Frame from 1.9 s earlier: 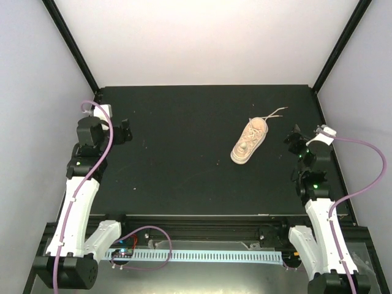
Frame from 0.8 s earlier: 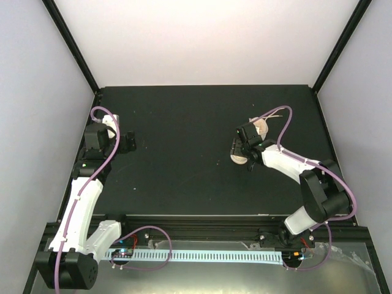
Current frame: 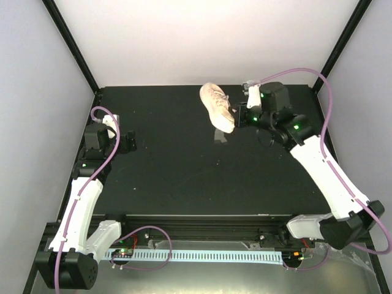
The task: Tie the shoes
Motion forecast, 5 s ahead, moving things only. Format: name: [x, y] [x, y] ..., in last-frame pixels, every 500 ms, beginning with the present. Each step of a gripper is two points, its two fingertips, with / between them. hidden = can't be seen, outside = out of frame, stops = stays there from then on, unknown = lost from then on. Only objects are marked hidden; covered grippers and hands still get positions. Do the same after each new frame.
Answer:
beige lace-up shoe: [217, 107] [221, 148] [220, 126] [219, 161] [212, 172] [211, 175] [211, 175] [211, 177] [212, 183] stops
cream shoelace: [224, 102] [218, 141] [224, 120] [223, 141] [218, 149] [216, 151] [216, 151] [217, 155] [219, 164] [221, 168] [221, 168]
left gripper: [133, 132]/[135, 148] [133, 132]/[135, 148] [133, 132]/[135, 148] [134, 132]/[137, 148] [138, 132]/[140, 148] [150, 138]/[150, 154] [161, 145]/[157, 161] [163, 150]/[160, 165] [167, 155]/[164, 170] [170, 159]/[166, 174] [170, 161]/[165, 176]
right gripper: [233, 109]/[233, 120] [230, 137]/[235, 144] [228, 124]/[231, 131] [222, 162]/[226, 170] [211, 169]/[219, 182] [215, 161]/[217, 172] [220, 155]/[218, 161] [219, 167]/[217, 172] [222, 175]/[221, 181] [233, 151]/[232, 163] [226, 148]/[227, 159]

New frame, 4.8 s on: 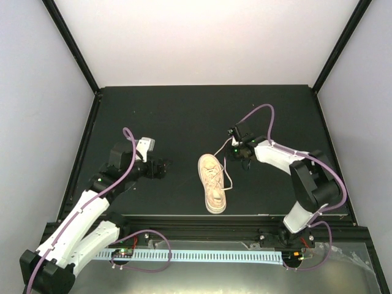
cream shoelace: [221, 168] [221, 168] [221, 168] [227, 167] [232, 173] [233, 173] stops
left gripper: [170, 161]/[165, 176] [170, 162]/[164, 177] [168, 163]/[163, 178] [164, 148]/[161, 163] [157, 136]/[153, 150] [156, 140]/[152, 155] [156, 140]/[152, 155] [156, 140]/[152, 155] [163, 142]/[158, 157] [205, 152]/[196, 164] [244, 164]/[237, 171]
right gripper: [229, 147]/[230, 159] [219, 149]/[222, 159] [219, 150]/[224, 158] [249, 142]/[249, 148] [265, 162]/[267, 167] [250, 135]/[247, 146] [223, 133]/[230, 139] [220, 140]/[227, 144] [224, 140]/[227, 143] [233, 133]/[233, 140] [241, 141]/[241, 145]

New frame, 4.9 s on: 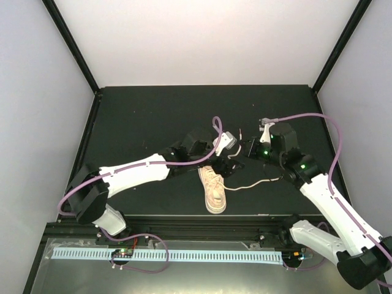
cream shoelace: [235, 173] [236, 175] [236, 172] [236, 170] [235, 170] [228, 177] [225, 180] [225, 180] [225, 179] [224, 169] [221, 165]
left gripper: [244, 165]/[236, 172] [244, 159]/[238, 167] [243, 162]/[237, 168] [234, 167]/[230, 171] [225, 166]/[223, 168] [211, 171]/[210, 173] [207, 175]/[206, 176] [210, 177]/[210, 179] [215, 177]/[214, 179] [220, 174]/[219, 176] [223, 171]/[222, 173]
right gripper: [241, 141]/[241, 145] [243, 145]/[243, 148] [244, 138]/[244, 141] [245, 135]/[245, 138] [241, 135]/[241, 138] [240, 136]/[238, 145] [255, 154]/[251, 167] [255, 174]/[256, 182] [254, 177]/[256, 182] [246, 150]/[246, 153] [235, 135]/[235, 137]

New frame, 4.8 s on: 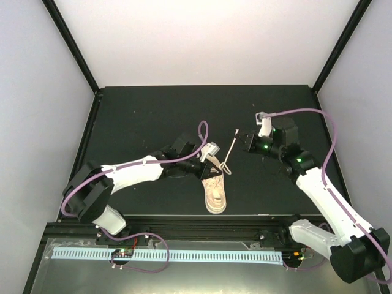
cream shoelace: [221, 165] [221, 165] [221, 165] [220, 166] [218, 168] [216, 169] [216, 169] [216, 169] [217, 168] [217, 169] [215, 170]
right gripper: [236, 135]/[236, 137] [234, 135]/[233, 138] [231, 135]/[231, 138] [227, 136]/[227, 139] [224, 138]/[224, 143] [226, 151]/[226, 159] [232, 172]/[232, 179] [228, 172]/[228, 176] [236, 164]/[235, 168] [227, 166]/[229, 171] [213, 172]/[214, 177]

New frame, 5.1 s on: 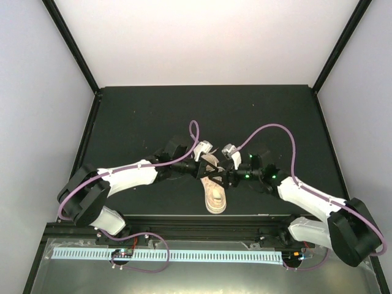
left gripper: [218, 168]/[217, 170] [217, 167]/[217, 169] [217, 169]/[216, 171] [217, 170]/[216, 171] [216, 170]/[216, 171] [216, 170]/[215, 171] [216, 170]/[215, 171] [216, 169]/[215, 171] [216, 169]/[215, 170] [213, 160]/[212, 163] [204, 163]/[202, 167]
right gripper: [209, 174]/[209, 178] [214, 170]/[213, 173] [218, 170]/[218, 174] [219, 171]/[219, 174] [218, 169]/[218, 172] [218, 167]/[218, 170] [218, 168]/[218, 172] [221, 169]/[221, 175] [224, 169]/[226, 178] [220, 171]/[221, 176] [216, 173]/[216, 176]

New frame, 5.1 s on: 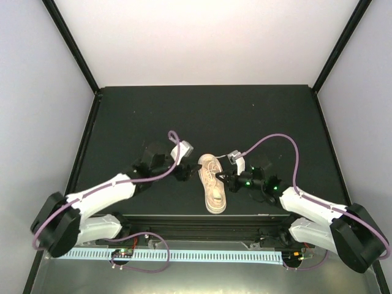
beige lace-up shoe: [212, 183] [212, 183] [212, 183] [212, 183] [213, 185] [215, 188] stops
cream shoelace: [213, 170] [213, 170] [213, 170] [214, 170] [214, 172] [215, 176] [215, 179] stops
left gripper: [202, 165]/[199, 169] [207, 172]/[211, 180] [214, 172]/[216, 179] [222, 173]/[221, 179] [220, 168]/[216, 175] [213, 176]/[210, 182] [210, 186]/[210, 191] [211, 185]/[211, 188] [202, 178]/[201, 182] [195, 173]/[194, 179] [195, 173]/[193, 179]
right gripper: [216, 174]/[216, 176] [216, 174]/[216, 176] [217, 174]/[217, 176] [219, 173]/[219, 176] [215, 171]/[215, 173] [214, 170]/[214, 172] [217, 169]/[217, 171] [217, 169]/[217, 171] [218, 171]/[220, 174] [226, 178]/[231, 188] [225, 185]/[227, 189]

